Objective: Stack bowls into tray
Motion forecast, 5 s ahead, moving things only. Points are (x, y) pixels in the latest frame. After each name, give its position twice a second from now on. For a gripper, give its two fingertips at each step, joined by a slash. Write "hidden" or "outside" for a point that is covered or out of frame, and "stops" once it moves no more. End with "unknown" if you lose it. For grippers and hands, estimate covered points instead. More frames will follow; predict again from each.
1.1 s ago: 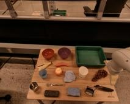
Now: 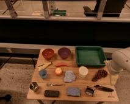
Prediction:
robot's right gripper: (112, 82)/(105, 63) (112, 82)/(105, 63) (112, 82)/(105, 63) (105, 81)/(99, 65) (100, 83)/(93, 67) (95, 87)/(87, 72) (90, 91)/(81, 75) (84, 93)/(76, 78) (82, 90)/(73, 76) (72, 76)/(64, 65) (62, 71)/(54, 60)

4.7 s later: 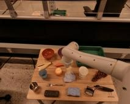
robot's right gripper: (68, 73)/(60, 62) (57, 69)/(50, 59) (56, 65)/(48, 55) (56, 64)/(49, 54) (53, 63)/(46, 54) (54, 63)/(47, 54) (54, 64)/(46, 55) (54, 64)/(47, 55) (54, 65)/(47, 56) (53, 63)/(46, 55) (53, 62)/(46, 54)

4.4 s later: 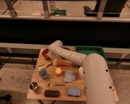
red bowl: (48, 54) (48, 54) (48, 53) (48, 53) (48, 53) (48, 52) (48, 52) (48, 52) (48, 51) stops
robot's right gripper: (54, 64)/(46, 55) (53, 63)/(46, 54) (54, 62)/(46, 54) (53, 61)/(46, 54) (53, 60)/(49, 57) (52, 58)/(51, 58) (52, 59)/(52, 58) (53, 58)/(52, 58) (53, 58)/(51, 56) (53, 59)/(50, 55) (52, 55)/(51, 54)

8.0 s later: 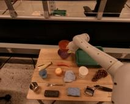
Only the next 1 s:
red bowl: (64, 46) (61, 46) (61, 46)
robot's right gripper: (67, 51)/(66, 50) (62, 50)/(62, 50) (64, 51)/(63, 50)

